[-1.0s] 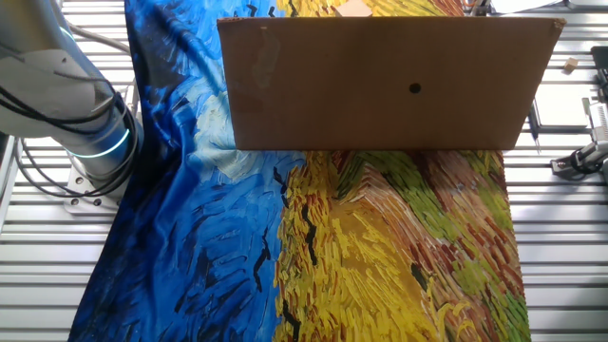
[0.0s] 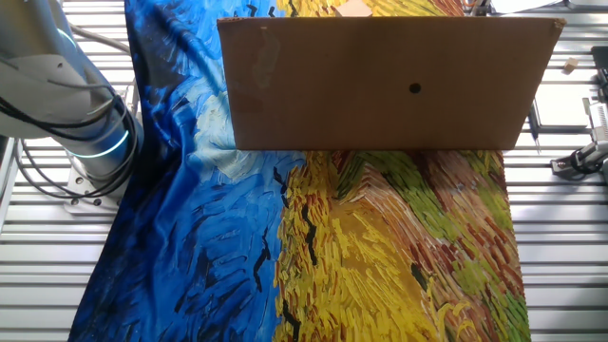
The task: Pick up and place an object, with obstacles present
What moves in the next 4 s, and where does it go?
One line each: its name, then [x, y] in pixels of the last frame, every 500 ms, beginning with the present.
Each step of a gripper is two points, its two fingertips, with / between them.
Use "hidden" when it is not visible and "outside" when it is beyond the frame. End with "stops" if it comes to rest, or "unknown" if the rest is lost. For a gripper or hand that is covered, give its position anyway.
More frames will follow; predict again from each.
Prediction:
gripper: outside outside outside [388, 8]/[388, 8] [387, 8]/[387, 8] [391, 20]/[391, 20] [400, 72]/[400, 72] [401, 96]/[401, 96] [401, 95]/[401, 95]

